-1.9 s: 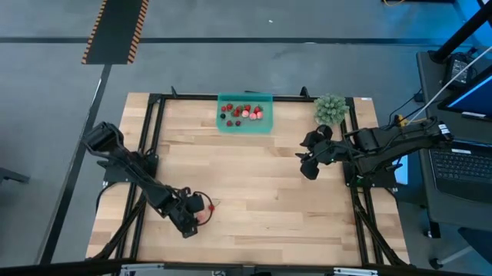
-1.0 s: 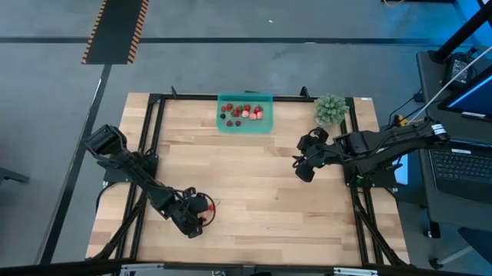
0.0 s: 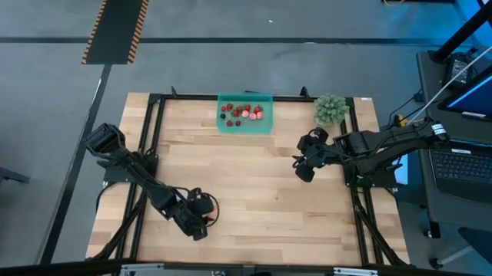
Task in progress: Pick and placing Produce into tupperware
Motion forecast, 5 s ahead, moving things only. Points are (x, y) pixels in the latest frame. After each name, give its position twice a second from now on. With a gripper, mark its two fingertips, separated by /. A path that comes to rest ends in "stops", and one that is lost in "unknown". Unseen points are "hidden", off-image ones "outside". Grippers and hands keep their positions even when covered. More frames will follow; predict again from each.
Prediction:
pink berry: (211, 215) (244, 179) (247, 123) hidden hidden hidden hidden hidden hidden hidden hidden
robot's left gripper: (212, 214)/(213, 220) (246, 177)/(248, 183) (249, 123)/(251, 128) (240, 106)/(243, 109) (228, 112)/(230, 115) (238, 108)/(241, 112) (257, 105)/(259, 108) (253, 106)/(256, 109) (249, 111)/(252, 114) stops
robot's right gripper: (293, 157)/(298, 148) (293, 157)/(298, 148) (296, 154)/(300, 144) (297, 137)/(303, 128) (303, 121)/(310, 113) stops

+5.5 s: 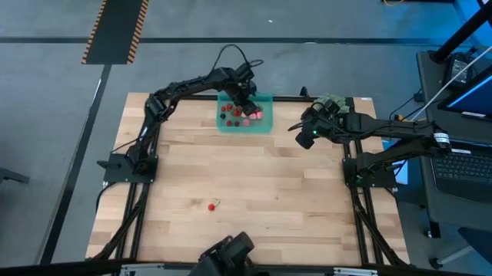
robot's left gripper: (250, 109)/(254, 114) (226, 127)/(228, 134) (210, 160)/(212, 169) (198, 197)/(200, 205) (194, 191)/(196, 199) (184, 155)/(186, 160) (189, 151)/(190, 152) (196, 153)/(196, 153) (195, 150)/(195, 150) (196, 155)/(196, 156) (196, 156)/(196, 156)
robot's right gripper: (303, 122)/(310, 114) (302, 124)/(308, 116) (301, 126)/(307, 119) (295, 135)/(301, 127) (262, 159)/(265, 150) (235, 179)/(235, 170) (219, 196)/(217, 186) (219, 200)/(217, 190) (220, 201)/(218, 191) (221, 207)/(219, 198) (218, 209)/(216, 200)

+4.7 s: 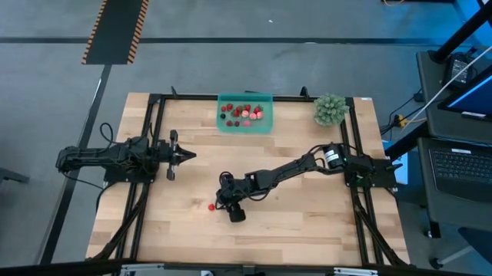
red cherry with stem: (211, 207) (211, 207) (210, 205) (209, 197) (212, 163) (219, 115) (222, 97) (234, 96) (240, 102) stops
robot's right gripper: (221, 208)/(219, 199) (218, 209)/(216, 200) (218, 205)/(217, 202) (217, 202)/(217, 201) (219, 165)/(219, 165) (227, 113)/(227, 113) (232, 95)/(232, 95) (241, 99)/(241, 99) (243, 104)/(243, 104) (248, 105)/(248, 105) (248, 106)/(248, 105)

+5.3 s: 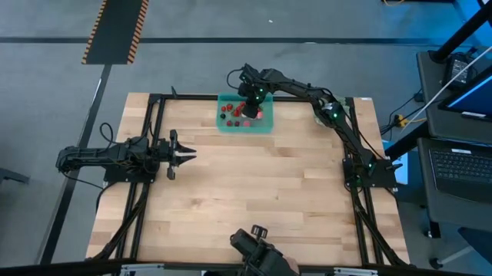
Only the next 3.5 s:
robot's right gripper: (249, 108)/(249, 106) (251, 107)/(253, 104) (252, 93)/(254, 89) (291, 94)/(293, 88) (320, 113)/(322, 109) (329, 134)/(328, 128) (321, 156)/(319, 151) (317, 167)/(314, 162)

